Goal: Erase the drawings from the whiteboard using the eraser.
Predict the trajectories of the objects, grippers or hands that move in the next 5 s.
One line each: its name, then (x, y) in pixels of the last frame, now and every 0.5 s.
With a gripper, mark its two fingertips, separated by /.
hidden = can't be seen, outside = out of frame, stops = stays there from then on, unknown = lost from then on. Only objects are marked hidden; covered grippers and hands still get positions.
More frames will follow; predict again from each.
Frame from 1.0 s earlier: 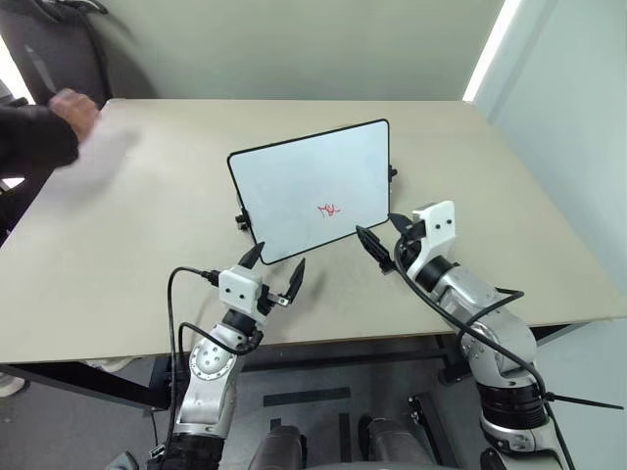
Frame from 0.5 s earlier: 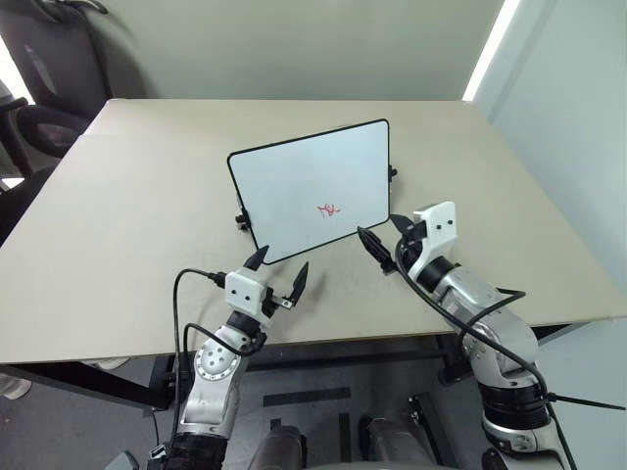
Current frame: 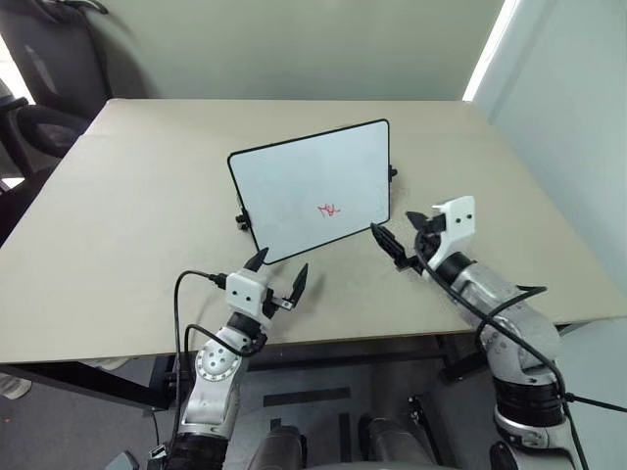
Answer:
blue eraser: hidden (424, 249) (425, 251) (424, 249) (427, 248) (402, 236) (352, 220) (331, 217) (333, 224) (333, 207) (332, 227)
right gripper: (371, 224)/(406, 212) (396, 240)/(429, 236) (409, 241)/(436, 245) (413, 247)/(434, 247) (419, 248)/(433, 247) (396, 237)/(409, 234) (347, 222)/(360, 217) (325, 220)/(338, 214) (328, 227)/(341, 221) (327, 210)/(340, 204) (327, 229)/(340, 223)

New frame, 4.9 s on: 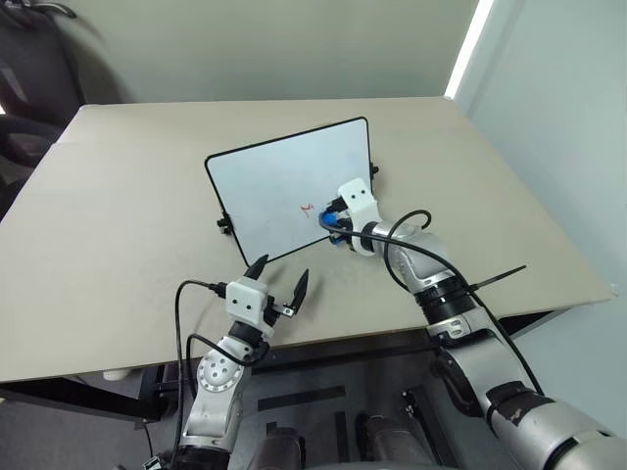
blue eraser: (333, 228) (326, 224) (320, 219) (316, 234) (315, 211) (304, 215) (315, 228) (327, 211) (325, 202) (318, 198) (351, 203)
right gripper: (328, 230)/(341, 224) (321, 226)/(334, 220) (314, 222)/(327, 216) (311, 237)/(323, 231) (310, 213)/(322, 208) (298, 217)/(311, 211) (311, 230)/(323, 224) (322, 213)/(334, 207) (319, 205)/(332, 199) (313, 201)/(326, 195) (345, 205)/(358, 200)

